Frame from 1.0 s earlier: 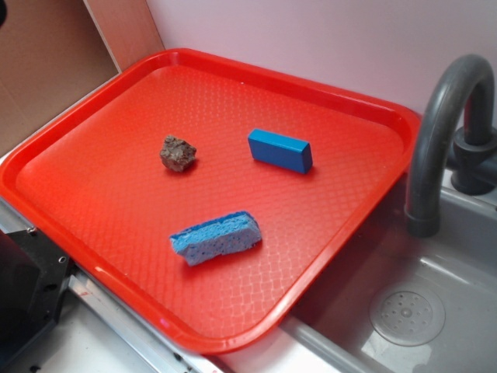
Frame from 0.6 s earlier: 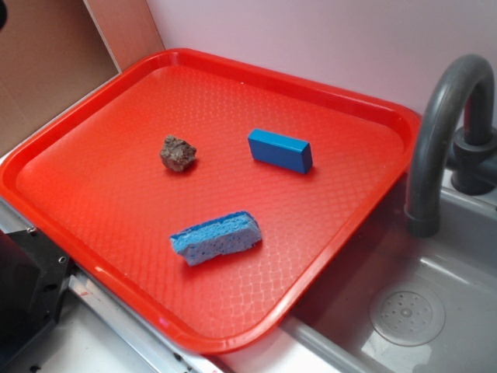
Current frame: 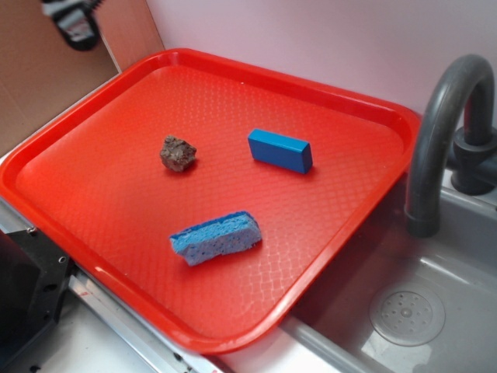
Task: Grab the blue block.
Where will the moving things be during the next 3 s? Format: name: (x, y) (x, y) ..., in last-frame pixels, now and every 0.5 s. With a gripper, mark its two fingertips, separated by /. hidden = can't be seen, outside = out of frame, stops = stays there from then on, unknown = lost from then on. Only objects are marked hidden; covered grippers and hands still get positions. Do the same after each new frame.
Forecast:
blue rectangular block: (280, 151) (280, 151) (280, 151) (280, 151) (280, 151) (259, 130) (223, 96)
robot's right gripper: (102, 7)/(110, 40) (237, 14)/(219, 61) (303, 75)/(256, 115) (320, 121)/(277, 155) (325, 164)/(280, 196) (315, 175)/(289, 195) (282, 147)/(264, 166)

